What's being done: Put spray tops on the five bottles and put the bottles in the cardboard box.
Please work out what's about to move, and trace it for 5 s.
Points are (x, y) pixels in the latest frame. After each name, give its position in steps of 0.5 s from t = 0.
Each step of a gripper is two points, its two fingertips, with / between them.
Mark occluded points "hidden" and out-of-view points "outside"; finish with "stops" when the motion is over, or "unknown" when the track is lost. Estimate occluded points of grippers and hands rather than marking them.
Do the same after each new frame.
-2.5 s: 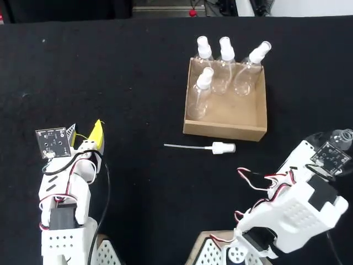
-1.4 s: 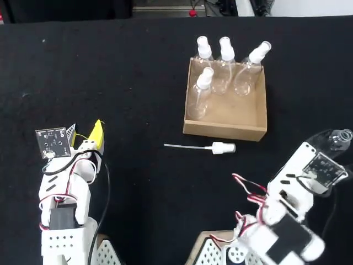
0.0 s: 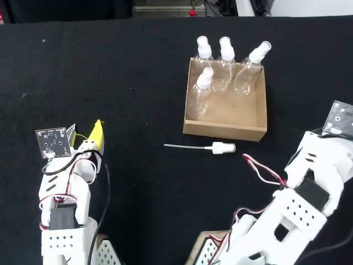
right gripper: (319, 131)/(345, 155) (319, 133)/(344, 155) (319, 134)/(343, 155) (319, 133)/(343, 155) (320, 132)/(343, 155) (318, 132)/(342, 155) (315, 134)/(341, 155) (318, 132)/(340, 151) (319, 131)/(340, 149) (320, 131)/(340, 148) (310, 132)/(331, 147)

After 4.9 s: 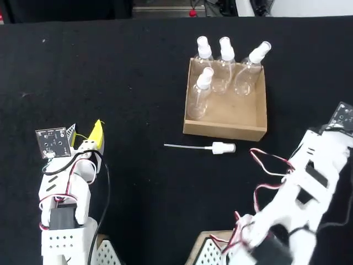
clear plastic bottle: hidden (280, 149) (290, 161) hidden hidden hidden hidden hidden hidden hidden hidden
left gripper: (76, 124)/(99, 120) (76, 124)/(99, 120) (117, 139)/(139, 147) (129, 139)/(148, 149) (153, 139)/(169, 151) (171, 145)/(184, 160) (177, 145)/(185, 162) (177, 152)/(182, 171) (175, 154)/(178, 173) (170, 149)/(175, 167) (173, 145)/(176, 163)
right gripper: (320, 130)/(340, 147) (269, 140)/(293, 145) (279, 152)/(303, 156) (286, 157)/(311, 161) (289, 162)/(313, 166) (299, 169)/(323, 173) (304, 173)/(329, 177) (304, 173)/(329, 177) (303, 174)/(327, 178) (300, 176)/(324, 180) (299, 176)/(323, 180)

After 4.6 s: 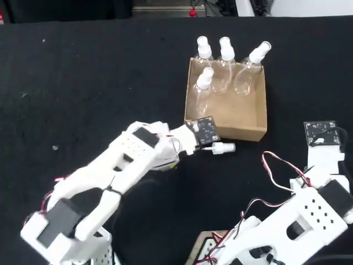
left gripper: (170, 148)/(174, 166) (173, 144)/(176, 162) (148, 161)/(153, 179) (158, 159)/(165, 177) (173, 156)/(181, 175) (196, 154)/(205, 171) (210, 151)/(219, 168) (216, 149)/(223, 164) (173, 147)/(183, 157) (88, 144)/(104, 148) (33, 147)/(52, 147)
right gripper: (299, 176)/(324, 180) (299, 176)/(323, 180) (296, 178)/(321, 182) (312, 175)/(336, 179) (327, 172)/(350, 176) outside outside outside outside outside (285, 151)/(310, 153)

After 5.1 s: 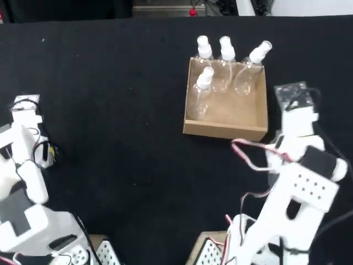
clear plastic bottle: (281, 161) (272, 167) (272, 167) (253, 167) (233, 167) (213, 166) (194, 163) (184, 164) (163, 164) (143, 158) (139, 152)
white spray top with tube: hidden (40, 166) (40, 164) (62, 151) (74, 144) (73, 146) (73, 145) (70, 145) (55, 142) (42, 134) (56, 118)
left gripper: (34, 151)/(53, 152) (36, 158)/(56, 155) (22, 157)/(54, 162) (20, 154)/(45, 157) (29, 150)/(51, 149) (51, 147)/(75, 136) (56, 147)/(78, 136) (56, 145)/(77, 137) (43, 138)/(59, 131) (31, 125)/(43, 119) (41, 106)/(54, 100)
right gripper: (271, 153)/(296, 155) (263, 159)/(287, 159) (262, 159)/(287, 159) (242, 161)/(267, 158) (221, 163)/(246, 157) (200, 165)/(224, 156) (182, 168)/(205, 155) (172, 168)/(194, 154) (150, 165)/(170, 149) (127, 157)/(148, 141) (124, 155)/(144, 138)

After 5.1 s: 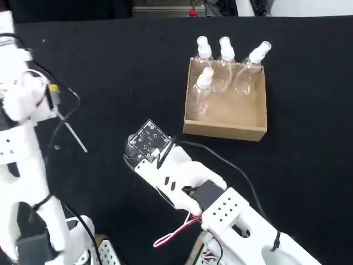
clear plastic bottle: (139, 152) (140, 155) (140, 155) (140, 155) (140, 155) (140, 155) (140, 155) (140, 155) (140, 155) (145, 153) (168, 145)
white spray top with tube: (60, 115) (81, 97) (90, 105) (101, 113) (117, 119) (127, 132) (133, 146) (132, 146) (135, 146) (144, 143) (167, 133)
left gripper: (44, 103)/(57, 97) (74, 88)/(90, 86) (78, 96)/(97, 94) (84, 103)/(107, 103) (102, 109)/(125, 112) (112, 117)/(135, 124) (114, 121)/(139, 129) (100, 117)/(125, 122) (87, 113)/(113, 116) (103, 120)/(127, 126) (89, 124)/(113, 128)
right gripper: (124, 156)/(143, 139) (126, 159)/(146, 141) (126, 159)/(146, 141) (126, 159)/(146, 141) (126, 159)/(146, 141) (126, 159)/(146, 141) (126, 159)/(146, 141) (126, 159)/(146, 141) (126, 159)/(146, 141) (131, 156)/(151, 139) (152, 145)/(177, 131)

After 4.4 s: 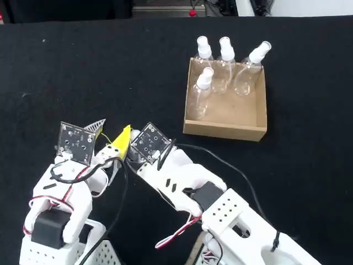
clear plastic bottle: (141, 155) (164, 146) (194, 134) (240, 108) (238, 96) (233, 96) (226, 98) (226, 98) (227, 99) (228, 98) (232, 98)
white spray top with tube: (139, 145) (162, 135) (194, 122) (245, 98) (242, 86) (236, 87) (230, 87) (228, 87) (229, 87) (231, 86) hidden
left gripper: (105, 119)/(130, 125) (92, 124)/(116, 127) (82, 127)/(106, 129) (90, 129)/(112, 129) (96, 129)/(117, 130) (97, 129)/(118, 130) stops
right gripper: (126, 158)/(146, 141) (148, 147)/(172, 133) (177, 131)/(205, 121) (226, 98)/(257, 97) (224, 87)/(252, 88) (220, 85)/(247, 87) (214, 88)/(240, 88) (213, 88)/(240, 87) (216, 89)/(241, 88) (217, 88)/(242, 86) (222, 88)/(244, 86)

